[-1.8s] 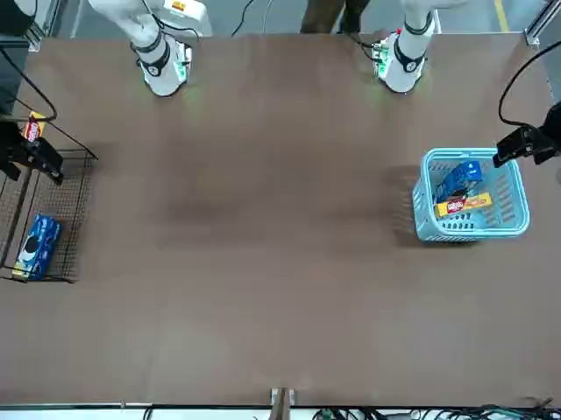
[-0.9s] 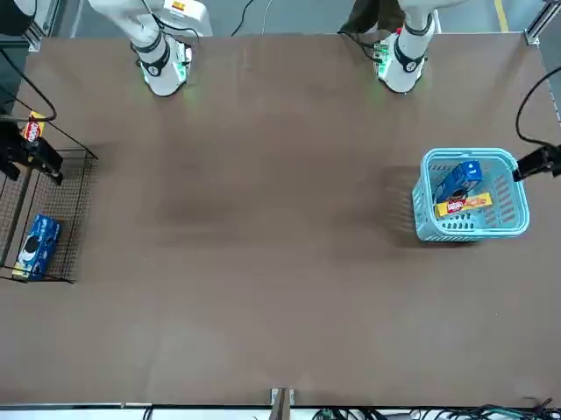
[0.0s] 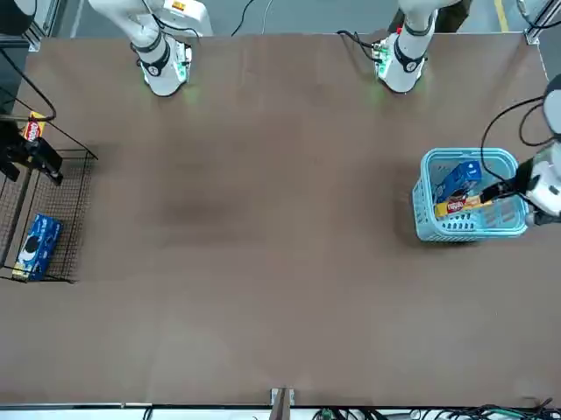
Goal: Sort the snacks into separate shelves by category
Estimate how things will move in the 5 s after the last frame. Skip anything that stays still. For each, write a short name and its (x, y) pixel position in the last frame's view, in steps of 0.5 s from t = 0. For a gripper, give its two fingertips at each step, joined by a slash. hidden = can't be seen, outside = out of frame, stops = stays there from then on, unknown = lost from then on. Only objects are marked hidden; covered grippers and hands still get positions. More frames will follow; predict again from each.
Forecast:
blue cookie box: (458, 181) (458, 181) (458, 181) (458, 181) (458, 181) (458, 182) (459, 181) (476, 173) (506, 160) (412, 173) (309, 190)
left gripper: (60, 183)/(17, 179) (63, 183)/(19, 180) (65, 183)/(21, 180) (69, 184)/(27, 182) (76, 185)/(36, 185) (80, 183)/(41, 183) (84, 180)/(46, 180) (89, 173)/(50, 173) (89, 171)/(51, 171) (86, 171)/(46, 171) (83, 172)/(44, 171)
right gripper: (481, 200)/(484, 191) (471, 190)/(472, 181) (461, 180)/(461, 171) (464, 179)/(463, 169) (465, 177)/(465, 167) (462, 177)/(461, 168) (462, 177)/(461, 167) (479, 169)/(477, 160) (508, 153)/(507, 144) (412, 166)/(409, 156) (309, 182)/(300, 175)

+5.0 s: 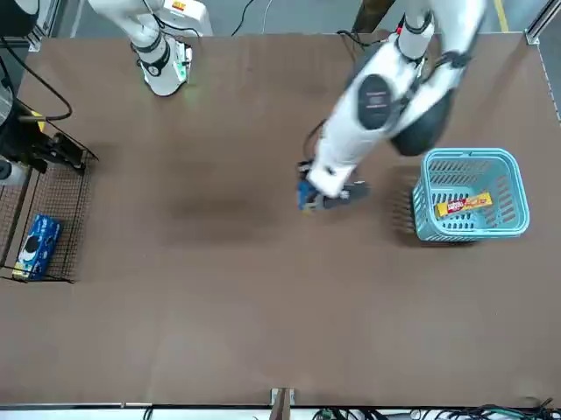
blue cookie box: (309, 190) (286, 193) (263, 196) (244, 199) stops
left gripper: (83, 172)/(44, 171) (88, 180)/(50, 179) (93, 188)/(56, 187) (99, 195)/(62, 194) (106, 200)/(69, 199) (106, 201)/(70, 200) (114, 201)/(78, 202) (169, 199)/(136, 198) (226, 193)/(202, 192) (237, 192)/(213, 192) (248, 190)/(223, 192)
right gripper: (309, 182)/(300, 175) (289, 185)/(277, 180) (268, 189)/(255, 185) (252, 192)/(236, 189) (250, 192)/(231, 190) (253, 189)/(226, 186) (279, 190)/(254, 185) (373, 223)/(364, 212) (460, 241)/(456, 229) (478, 228)/(469, 204) (495, 214)/(483, 178)

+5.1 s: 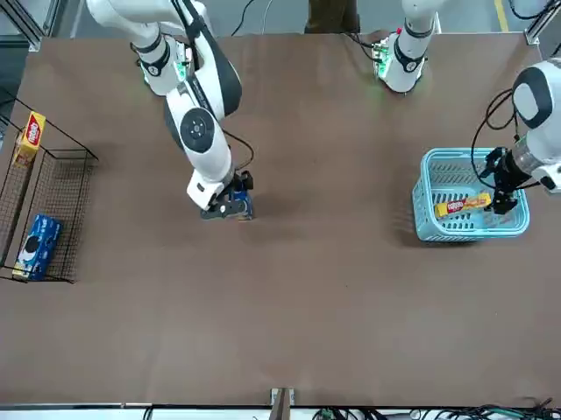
blue cookie box: (240, 199) (240, 199) (240, 199) (240, 199) (240, 199) (240, 199) (239, 199) (236, 199) (233, 199) (211, 200) (178, 202)
yellow wafer box: (463, 206) (463, 206) (463, 206) (463, 207) (463, 208) (463, 209) (470, 205) (484, 194) (499, 182) (467, 195) (413, 204)
left gripper: (250, 190)/(225, 192) (251, 191)/(226, 192) (251, 191)/(227, 192) (250, 191)/(229, 192) (249, 191)/(230, 192) (248, 191)/(231, 192) (247, 191)/(229, 192) (244, 191)/(226, 192) (241, 191)/(223, 192) (219, 191)/(202, 192) (186, 194)/(169, 197)
right gripper: (499, 211)/(486, 173) (483, 217)/(472, 182) (471, 219)/(462, 190) (459, 217)/(454, 198) (459, 217)/(456, 200) (460, 217)/(458, 202) (467, 213)/(465, 197) (481, 202)/(479, 186) (495, 191)/(493, 174) (462, 204)/(461, 185) (406, 214)/(407, 194)

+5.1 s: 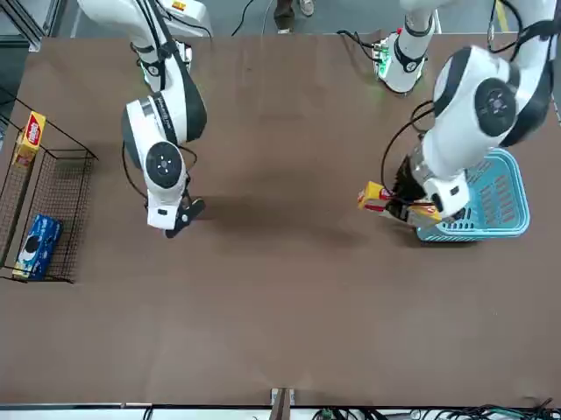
blue cookie box: (171, 202) (118, 207) (98, 205) (84, 202) (73, 199) (66, 197) (63, 195) (57, 194) (56, 195) (59, 200) (63, 205)
yellow wafer box: (401, 206) (331, 214) (288, 220) (251, 225) (234, 213) (231, 206) (231, 205) (232, 206) (234, 210) (234, 212) (233, 214)
left gripper: (179, 194)/(162, 198) (120, 197)/(107, 209) (99, 196)/(88, 210) (85, 193)/(75, 210) (73, 190)/(64, 207) (66, 188)/(58, 205) (63, 186)/(56, 203) (58, 184)/(50, 202) (57, 185)/(49, 203) (60, 186)/(50, 209) (63, 186)/(51, 216)
right gripper: (394, 215)/(396, 195) (327, 231)/(327, 207) (282, 229)/(284, 210) (245, 230)/(249, 213) (229, 217)/(233, 201) (226, 210)/(231, 194) (226, 210)/(231, 194) (227, 210)/(231, 194) (230, 213)/(232, 198) (230, 219)/(232, 199) (229, 225)/(232, 200)

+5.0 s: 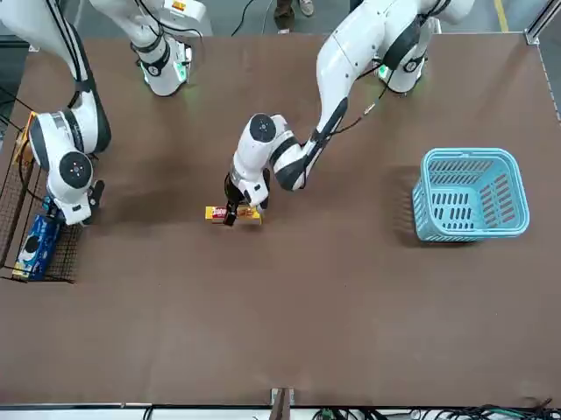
left gripper: (63, 186)/(51, 216) (80, 184)/(63, 215) (108, 192)/(91, 215) (131, 201)/(126, 213) (151, 215)/(146, 223) (153, 203)/(157, 224) (159, 192)/(163, 220) (169, 189)/(168, 218) (179, 199)/(173, 230) (187, 203)/(180, 234) (195, 205)/(188, 235)
right gripper: (229, 225)/(232, 200) (242, 227)/(244, 202) (288, 249)/(288, 225) (356, 267)/(356, 244) (427, 252)/(426, 236) (472, 208)/(472, 198) (491, 179)/(492, 169) (495, 168)/(497, 153) (495, 167)/(497, 152) (500, 168)/(503, 153) (503, 169)/(506, 153)

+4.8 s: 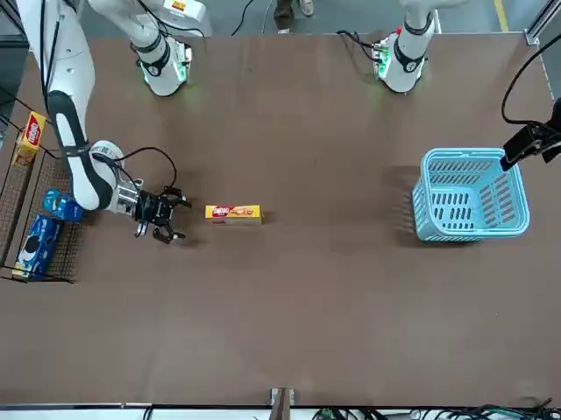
yellow wafer box: (233, 214) (233, 214) (233, 214) (233, 214) (234, 215) (231, 218) (212, 216) (177, 209) (124, 212) (64, 209) hidden
left gripper: (192, 206)/(184, 236) (199, 203)/(193, 233) (205, 201)/(201, 231) (211, 201)/(208, 230) (216, 206)/(215, 225) (211, 210)/(212, 226) (191, 211)/(193, 227) (156, 209)/(161, 222) (109, 211)/(114, 224) (61, 201)/(70, 213) (28, 199)/(42, 208)

